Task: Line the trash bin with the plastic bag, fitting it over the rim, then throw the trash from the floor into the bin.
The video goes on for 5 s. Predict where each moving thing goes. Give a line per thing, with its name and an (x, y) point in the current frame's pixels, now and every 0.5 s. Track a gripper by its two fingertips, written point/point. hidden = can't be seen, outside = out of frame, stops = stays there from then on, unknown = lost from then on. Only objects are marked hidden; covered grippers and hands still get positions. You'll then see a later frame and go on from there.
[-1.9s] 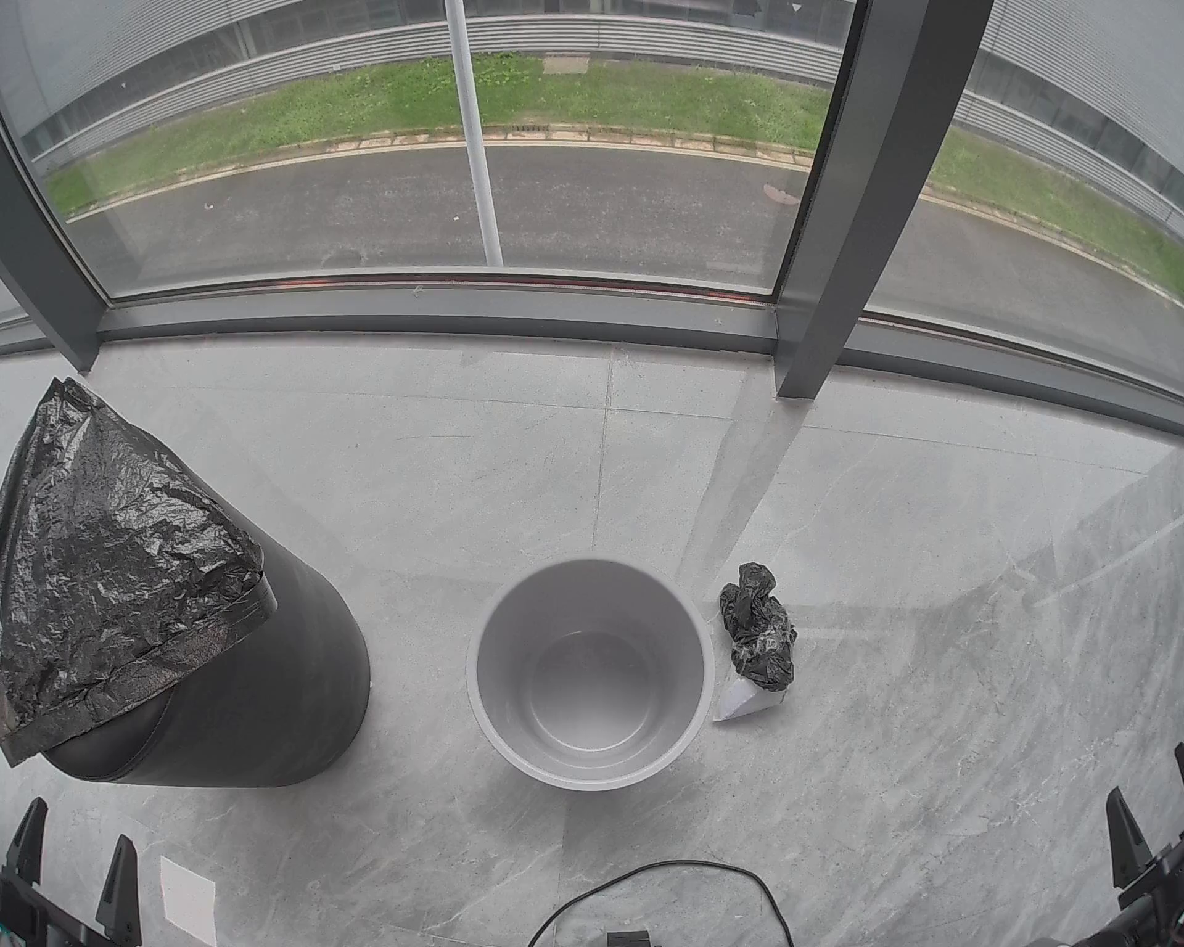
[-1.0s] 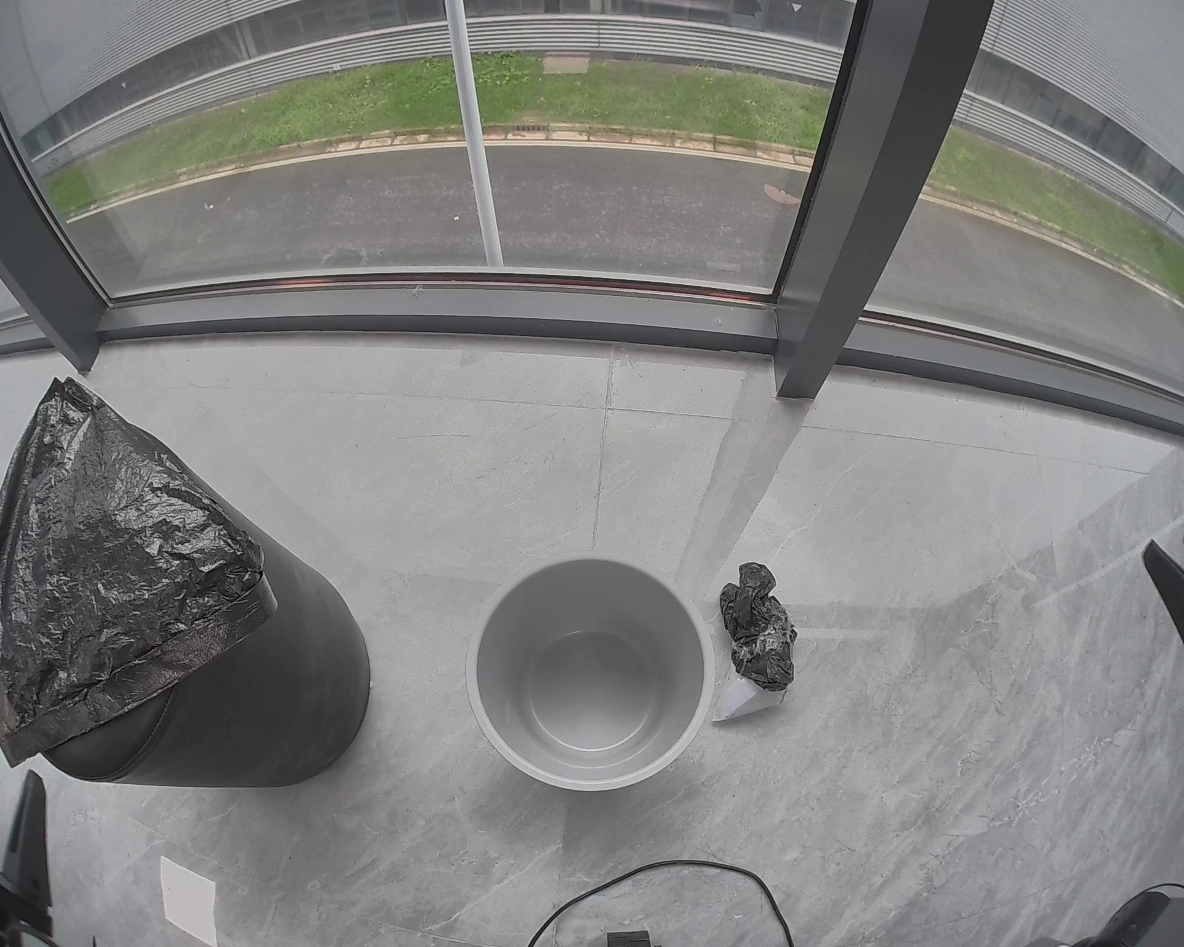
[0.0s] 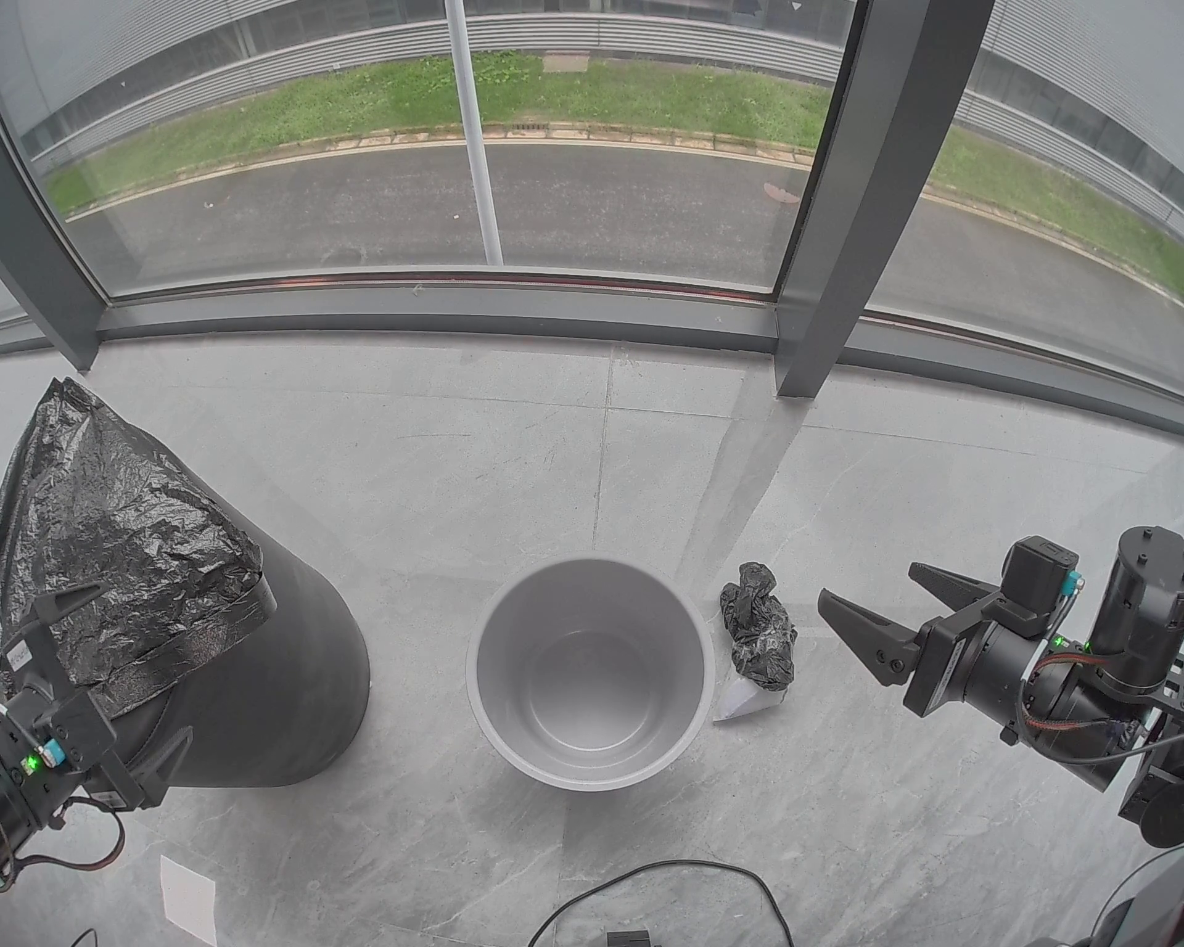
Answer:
black plastic trash bag: (115, 573) (115, 573) (115, 573) (115, 573) (115, 573) (115, 572) (115, 572) (121, 550) (181, 520) (312, 446) (438, 367)
robot's left gripper: (117, 598)/(192, 732) (152, 576)/(228, 701) (183, 575)/(256, 695) (210, 582)/(276, 693) (208, 579)/(273, 688) (216, 580)/(261, 652) (235, 608)/(239, 613) (218, 517)/(223, 521) (237, 316)/(243, 313) (285, 250)/(289, 242) (380, 184)/(384, 174)
robot's right gripper: (829, 597)/(914, 570) (818, 609)/(905, 581) (816, 612)/(903, 584) (817, 612)/(904, 585) (817, 612)/(904, 585) (817, 612)/(904, 584) (818, 609)/(905, 582) (821, 606)/(907, 579) (822, 604)/(908, 577) (744, 561)/(837, 542) (605, 603)/(716, 571)

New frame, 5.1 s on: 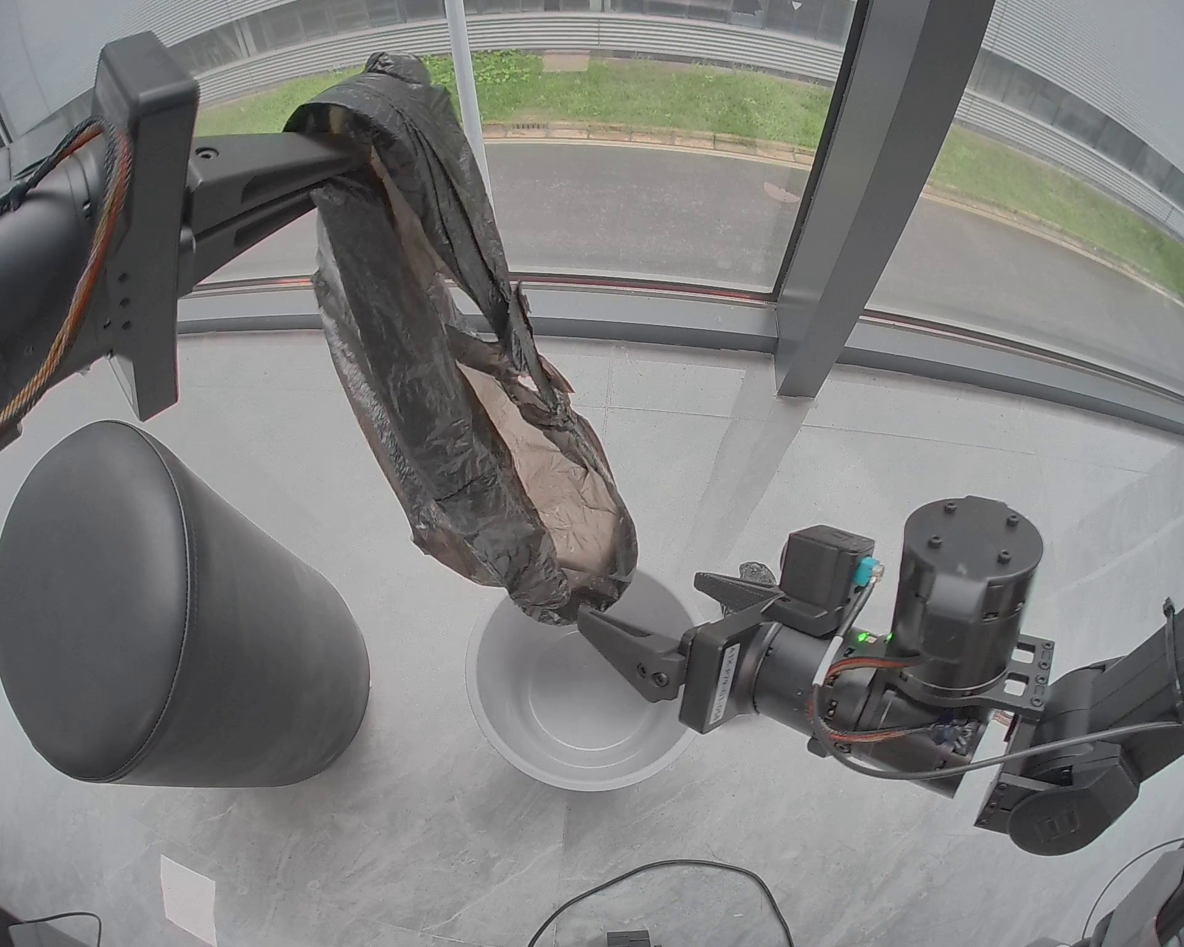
black plastic trash bag: (462, 351) (465, 333) (464, 316) (455, 308) (478, 407) (591, 661) (659, 761) (643, 732) (610, 680) (590, 674) (561, 671)
robot's left gripper: (388, 184)/(392, 173) (400, 159)/(404, 147) (390, 125)/(393, 112) (365, 106)/(368, 92) (392, 251)/(396, 239) (499, 623)/(504, 618) (541, 813)/(546, 811) (534, 808)/(539, 806) (493, 681)/(496, 677) (478, 652)/(481, 649) (435, 600)/(437, 596)
robot's right gripper: (587, 613)/(699, 580) (532, 613)/(643, 584) (519, 595)/(636, 577) (562, 575)/(573, 573) (617, 636)/(623, 633) (727, 735)/(732, 732) (763, 734)/(768, 732) (684, 697)/(689, 696) (658, 652)/(663, 651) (619, 673)/(624, 673) (597, 664)/(602, 663)

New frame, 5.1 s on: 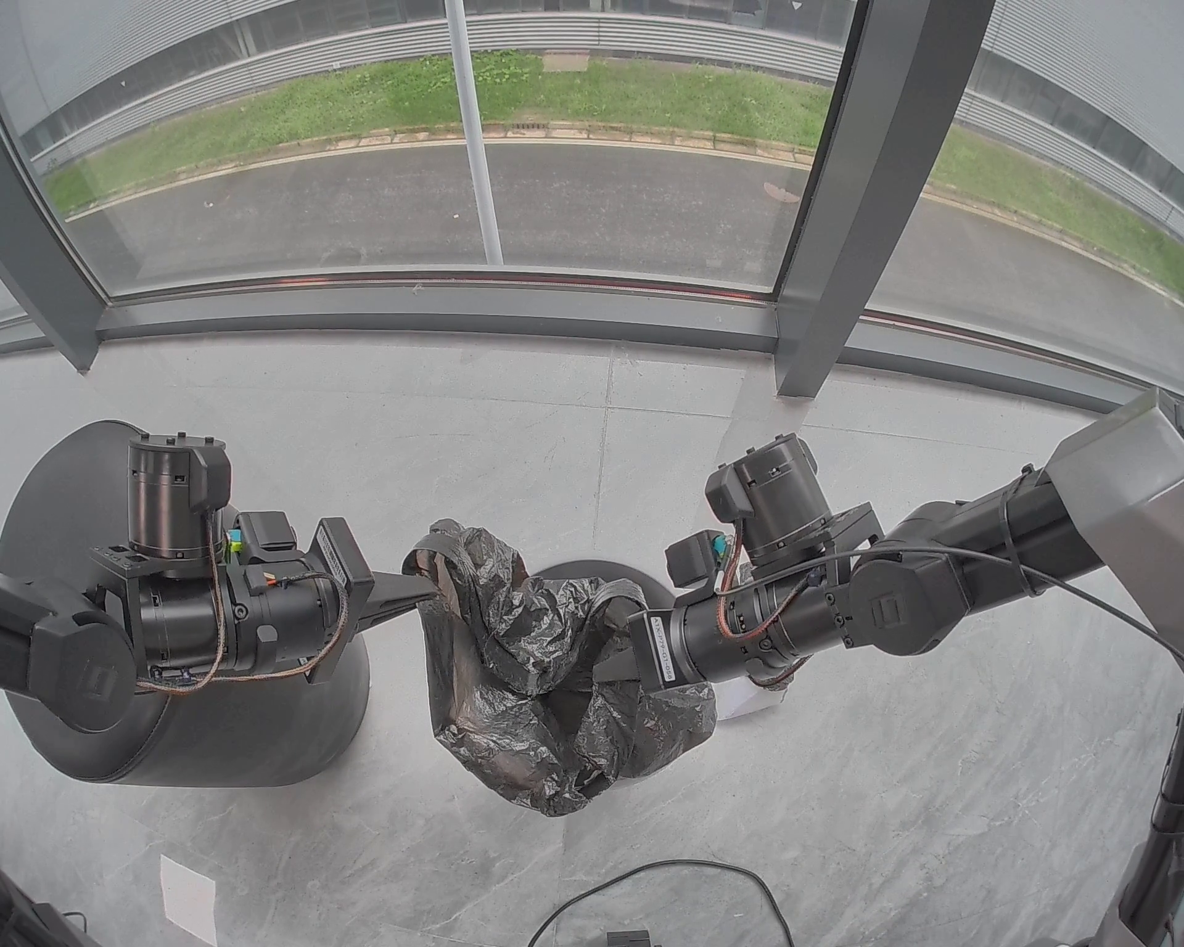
black plastic trash bag: (555, 670) (564, 682) (587, 696) (591, 699) (590, 698) (588, 697) (588, 697) (585, 691) (581, 683) stops
robot's left gripper: (436, 605)/(438, 601) (448, 631)/(451, 628) (467, 671)/(470, 668) (471, 670)/(473, 666) (464, 670)/(467, 666) (458, 678)/(461, 675) (452, 671)/(455, 668) (447, 635)/(450, 632) (451, 619)/(453, 615) stops
robot's right gripper: (600, 673)/(604, 673) (632, 705)/(636, 704) (694, 741)/(697, 740) (722, 726)/(726, 725) (721, 714)/(724, 714) (697, 718)/(746, 709) (678, 647)/(752, 634) (561, 618)/(650, 591) (516, 676)/(602, 642) (530, 653)/(594, 628) (562, 638)/(566, 637)

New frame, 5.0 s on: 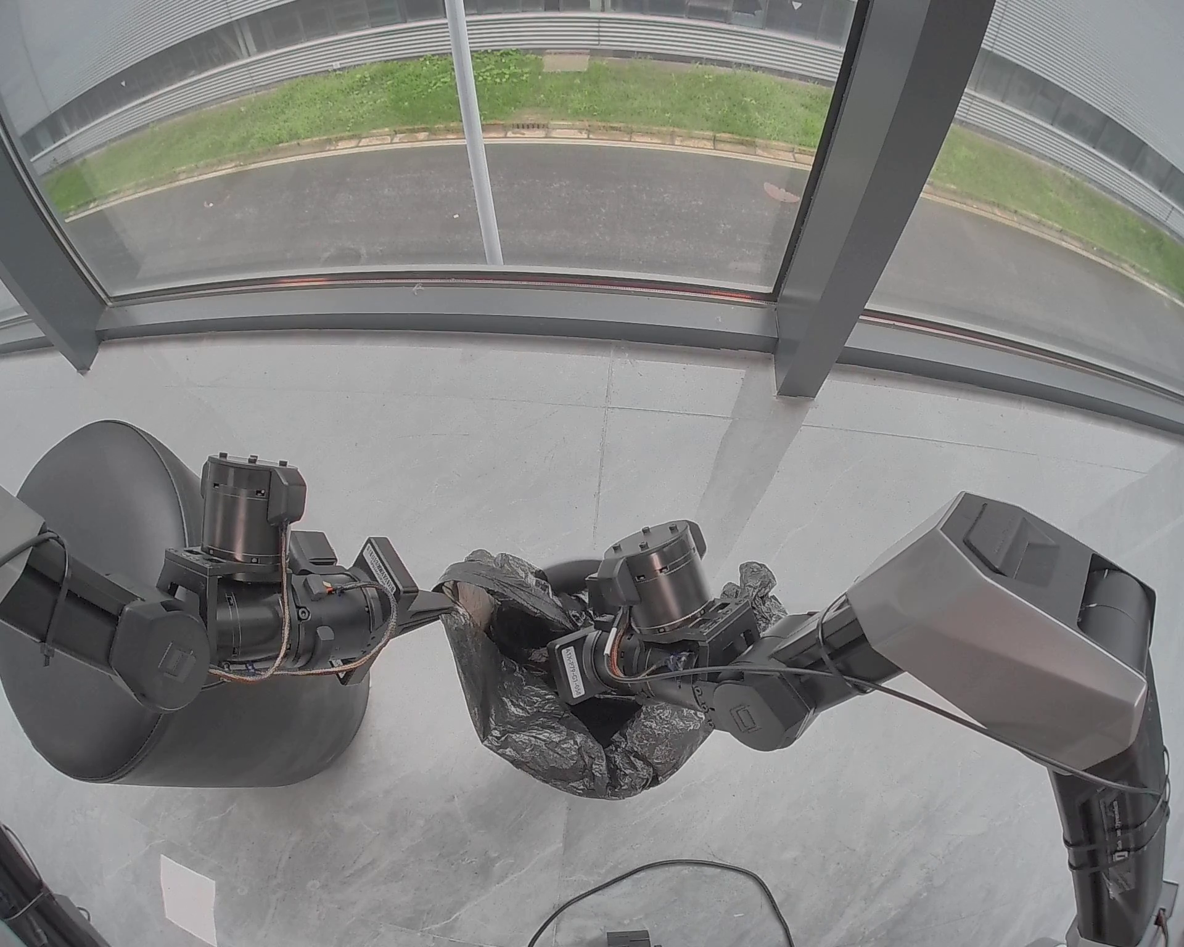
black plastic trash bag: (581, 679) (586, 671) (595, 660) (600, 653) stops
robot's left gripper: (451, 620)/(454, 616) (447, 627)/(450, 623) (428, 628)/(431, 626) (428, 619)/(432, 616) (433, 662)/(479, 632) (424, 644)/(514, 654) (431, 645)/(515, 655) (446, 639)/(513, 645) (477, 640)/(481, 640) (464, 631)/(468, 632) (459, 629)/(463, 629)
robot's right gripper: (562, 638)/(566, 637) (588, 584)/(592, 583) (622, 542)/(626, 541) (624, 548)/(628, 547) (621, 551)/(626, 550) (621, 550)/(626, 549) (622, 552)/(626, 551) (622, 553)/(626, 552) (623, 551)/(627, 550) (647, 532)/(651, 531) (654, 531)/(657, 530)

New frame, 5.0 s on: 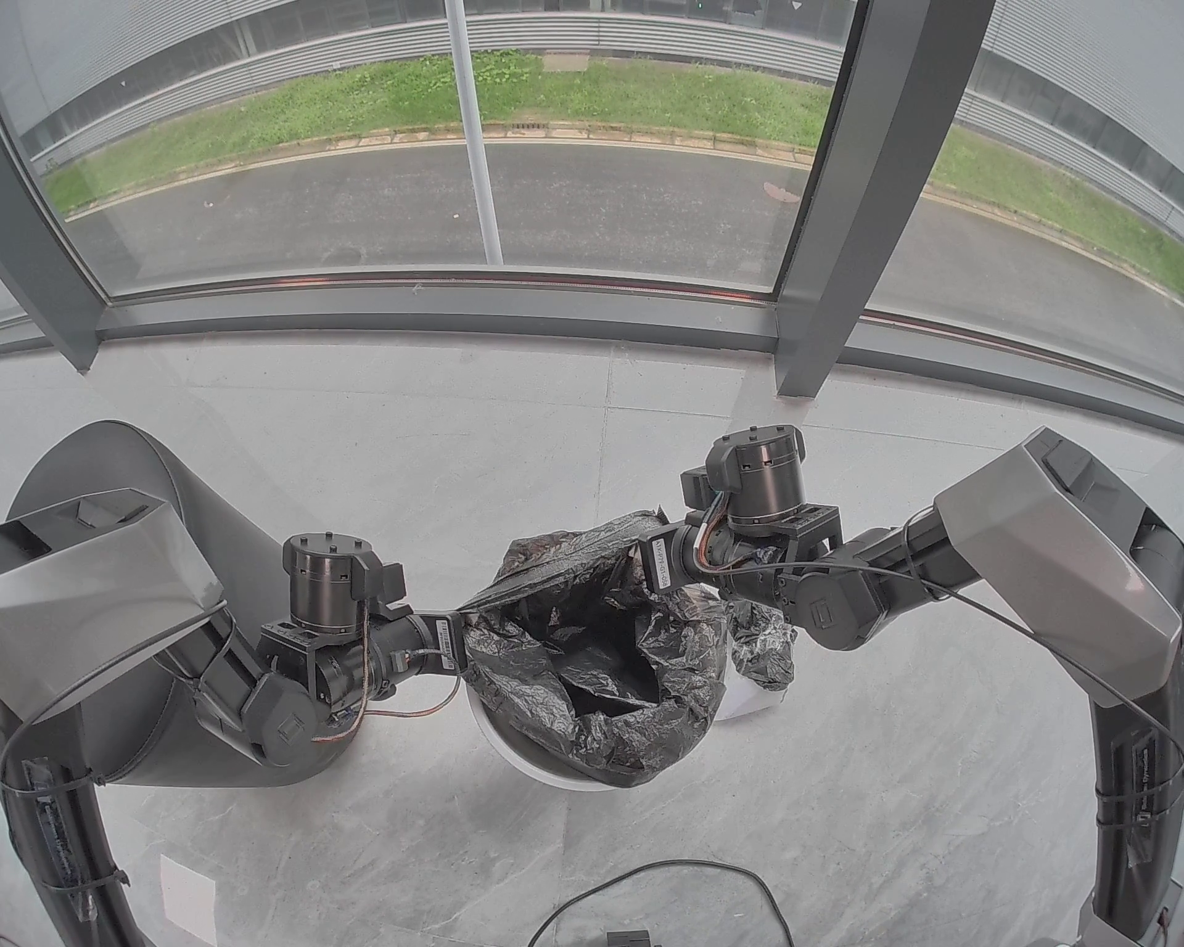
black plastic trash bag: (599, 647) (594, 639) (591, 642) (589, 650) (586, 657) (590, 670) (586, 679) stops
robot's left gripper: (459, 629)/(463, 629) (458, 608)/(461, 608) (453, 612)/(456, 612) (452, 619)/(455, 619) (457, 681)/(460, 681) (470, 703)/(474, 702) (467, 743)/(471, 743) (480, 766)/(483, 766) (453, 788)/(533, 781) (469, 844)/(559, 851) (490, 785)/(580, 779)
robot's right gripper: (654, 531)/(657, 530) (641, 525)/(645, 524) (632, 538)/(637, 537) (600, 537)/(682, 513) (611, 523)/(697, 502) (614, 518)/(702, 499) (614, 529)/(702, 509) (614, 530)/(701, 510) (614, 529)/(701, 510) (619, 538)/(706, 520) (624, 567)/(711, 546)

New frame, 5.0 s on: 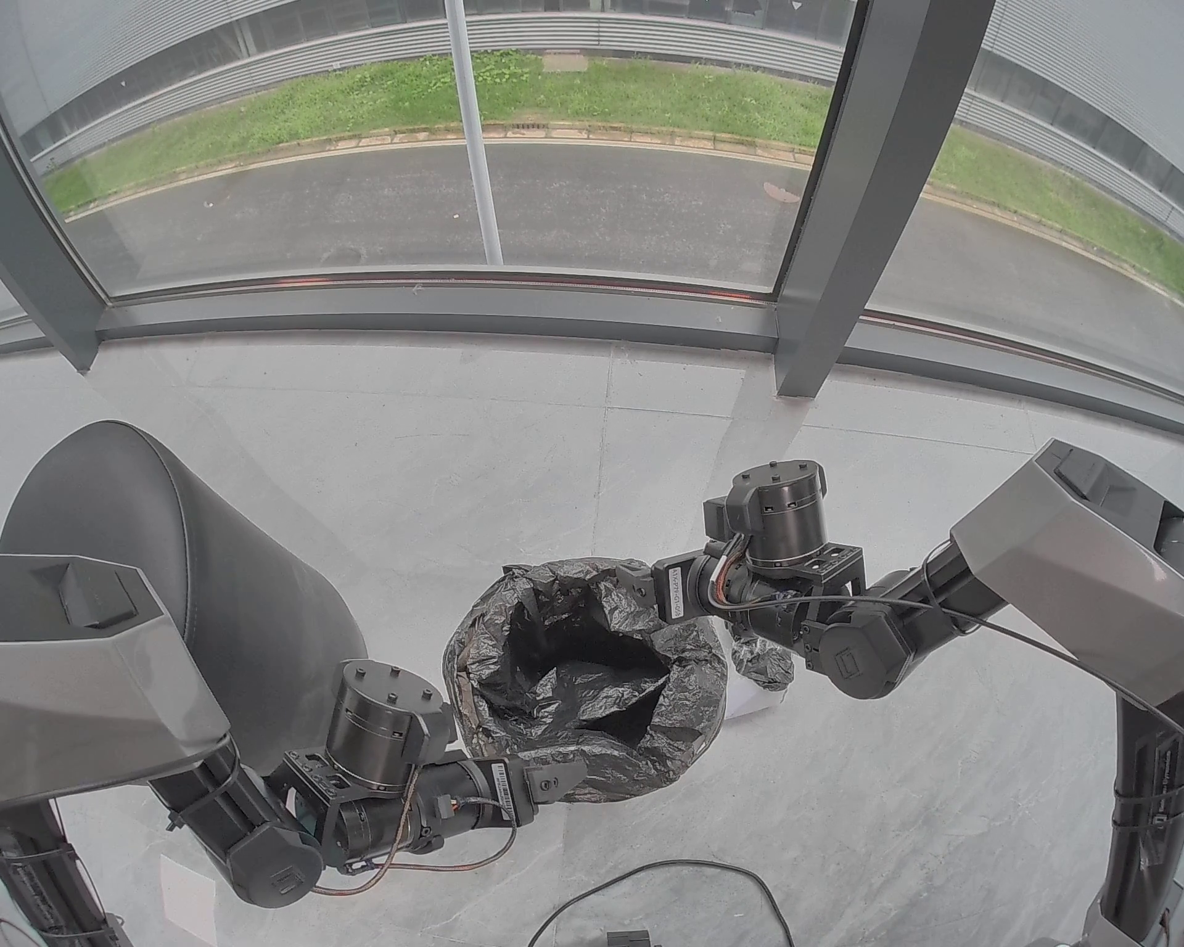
robot's left gripper: (490, 785)/(580, 779) (470, 767)/(558, 755) stops
robot's right gripper: (624, 567)/(711, 546) (626, 592)/(711, 566) (627, 615)/(710, 589) (632, 614)/(717, 587) (644, 665)/(738, 628) (602, 713)/(697, 674) (588, 728)/(673, 693) (577, 722)/(661, 688) (571, 722)/(654, 687) (560, 702)/(645, 664) (600, 691)/(696, 651)

